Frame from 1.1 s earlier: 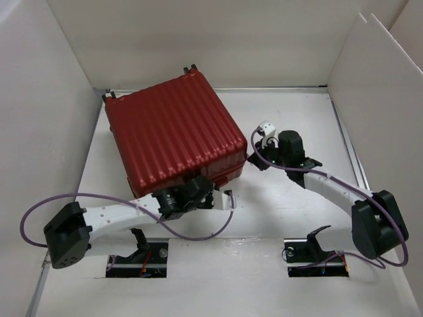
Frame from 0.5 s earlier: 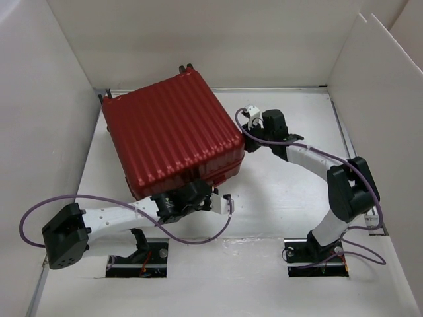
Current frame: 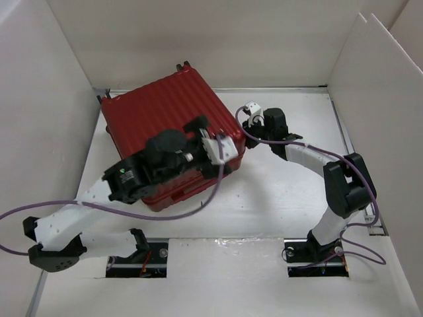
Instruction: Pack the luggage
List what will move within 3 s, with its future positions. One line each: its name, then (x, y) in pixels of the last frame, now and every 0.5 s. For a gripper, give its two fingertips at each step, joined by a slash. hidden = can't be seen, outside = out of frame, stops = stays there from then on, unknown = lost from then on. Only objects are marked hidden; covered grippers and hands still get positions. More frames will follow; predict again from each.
red hard-shell suitcase: (173, 137) (174, 137) (178, 135) (204, 126) (209, 124) (215, 120) (216, 119)
robot's left gripper: (211, 124)/(226, 156) (77, 127)/(89, 125) (110, 143)/(116, 142) (145, 134)/(151, 135) (149, 135)/(155, 136) (151, 137)/(159, 139) (110, 133)/(128, 133)
robot's right gripper: (238, 138)/(238, 138) (236, 138)/(236, 138) (239, 141)/(239, 141) (259, 159)/(259, 159) (265, 156)/(265, 156) (276, 139)/(290, 136) (304, 122)/(329, 122)

